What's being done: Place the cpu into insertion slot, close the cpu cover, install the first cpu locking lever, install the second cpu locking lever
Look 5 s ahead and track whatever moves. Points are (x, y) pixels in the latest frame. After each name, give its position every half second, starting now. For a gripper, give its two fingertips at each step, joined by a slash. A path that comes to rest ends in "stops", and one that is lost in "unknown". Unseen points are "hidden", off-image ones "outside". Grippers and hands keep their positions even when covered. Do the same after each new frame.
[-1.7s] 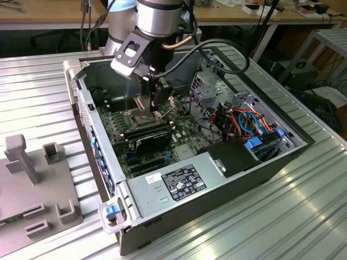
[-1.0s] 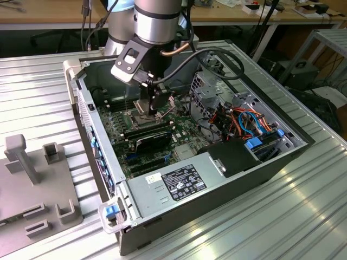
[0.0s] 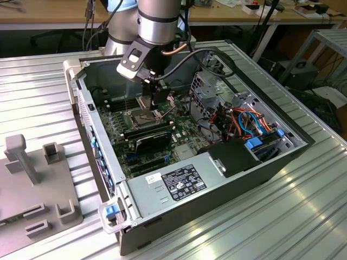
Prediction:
cpu chip: (146, 102) (146, 102) (145, 103) (145, 105) (144, 108) (144, 109) (144, 109) (144, 110) (144, 111) stops
gripper: (154, 108)/(147, 96) (154, 107)/(147, 96) (152, 109)/(146, 98) (151, 111)/(145, 100) (151, 113)/(145, 102) (151, 114)/(144, 103) (151, 114)/(144, 103) (151, 114)/(144, 103) (150, 116)/(144, 105) (150, 117)/(143, 107) (149, 119)/(143, 108)

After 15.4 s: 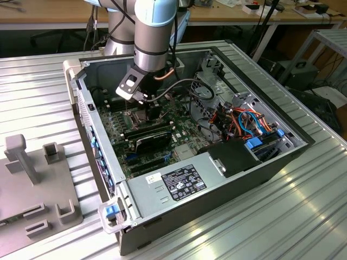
gripper: (149, 121)/(142, 107) (149, 120)/(142, 107) (150, 117)/(143, 103) (148, 114)/(144, 106) (146, 111)/(145, 109) stops

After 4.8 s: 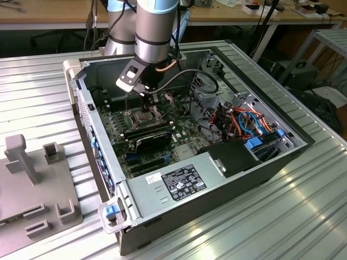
gripper: (146, 110)/(146, 110) (146, 107)/(146, 107) (147, 103)/(147, 102) (148, 101)/(148, 101) (152, 100)/(152, 100) (156, 99)/(156, 99) (157, 97)/(157, 97) (163, 95)/(163, 95) (169, 93)/(169, 93) (175, 92)/(175, 92) (178, 93)/(178, 93)

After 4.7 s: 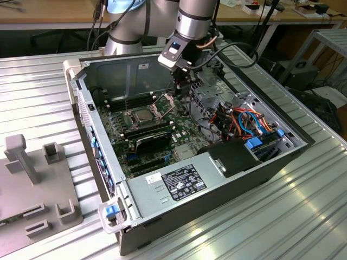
metal cpu socket cover: (163, 106) (163, 106) (163, 106) (162, 106) (158, 108) (153, 110) (149, 112) (144, 114) stops
gripper: (177, 92)/(177, 92) (178, 94)/(178, 93) (177, 96)/(177, 96) (174, 98)/(174, 98) (168, 99)/(168, 99) (164, 100)/(164, 100) (160, 101)/(160, 101) (155, 102)/(155, 102) (153, 102)/(153, 102) (146, 106)/(146, 106) (138, 109)/(138, 108)

